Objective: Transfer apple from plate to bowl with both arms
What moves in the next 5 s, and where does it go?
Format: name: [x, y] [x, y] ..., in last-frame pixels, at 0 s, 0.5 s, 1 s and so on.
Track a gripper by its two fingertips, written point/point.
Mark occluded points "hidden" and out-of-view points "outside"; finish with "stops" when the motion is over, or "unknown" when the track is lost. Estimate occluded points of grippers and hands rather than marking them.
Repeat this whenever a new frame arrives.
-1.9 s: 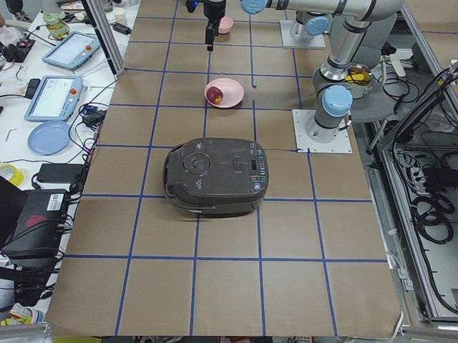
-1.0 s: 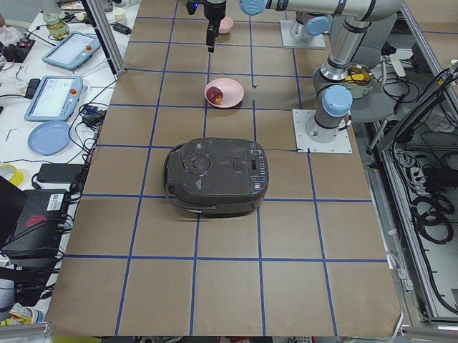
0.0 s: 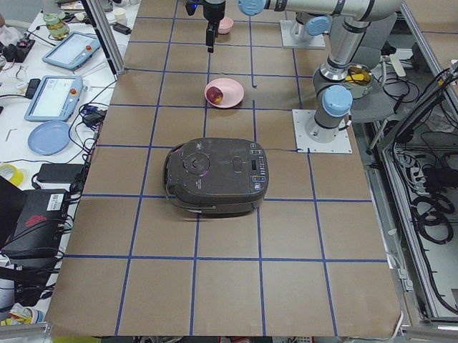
robot's left gripper: [211, 54]/[215, 40] [211, 54]/[214, 40] [211, 54]/[214, 40] [211, 54]/[214, 40] [211, 54]/[214, 40] [210, 56]/[212, 41] [204, 66]/[203, 52] [206, 79]/[199, 66] [213, 88]/[204, 77] [217, 95]/[208, 85] [218, 100]/[210, 90]
robot's right gripper: outside outside outside outside outside outside outside outside outside outside [215, 6]/outside

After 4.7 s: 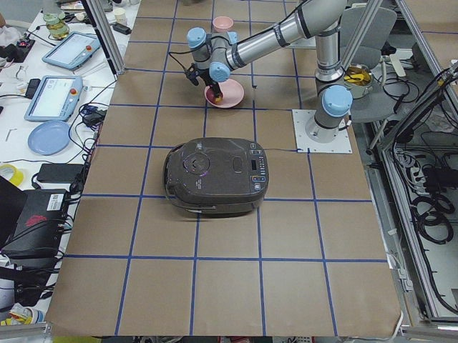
red apple: [214, 95] [211, 92] [209, 90] [207, 82] [206, 73] [206, 65] [209, 61] [210, 59] [210, 54] [212, 49] [216, 49]
pink bowl: [223, 25] [223, 25] [223, 25] hidden hidden hidden [223, 51] stops
robot's left gripper: [217, 97]/[208, 87] [218, 100]/[211, 90] [213, 97]/[210, 88] [208, 90]/[206, 81] [205, 82]/[205, 72] [207, 71]/[208, 62] [210, 67]/[212, 58] [210, 65]/[212, 56] [210, 60]/[212, 51] [212, 54]/[211, 44] [217, 51]/[216, 41]
robot's right gripper: outside [218, 18]/[219, 9] [221, 25]/[221, 20] [221, 23]/[221, 22] [219, 25]/[219, 25] [218, 40]/[219, 40] [223, 46]/[223, 46] [218, 43]/[219, 38] [207, 13]/[210, 3] outside outside

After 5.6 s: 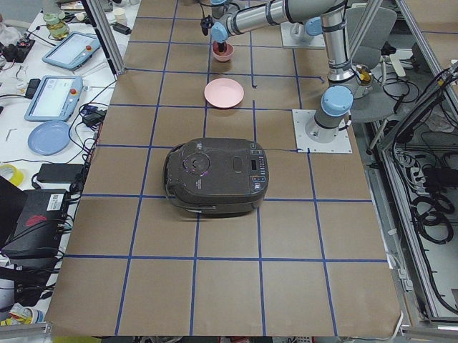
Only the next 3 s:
robot's left gripper: [221, 53]/[220, 44] [223, 53]/[222, 40] [216, 48]/[217, 34] [208, 49]/[210, 34] [207, 51]/[209, 37] [211, 52]/[212, 39] [213, 50]/[213, 37]

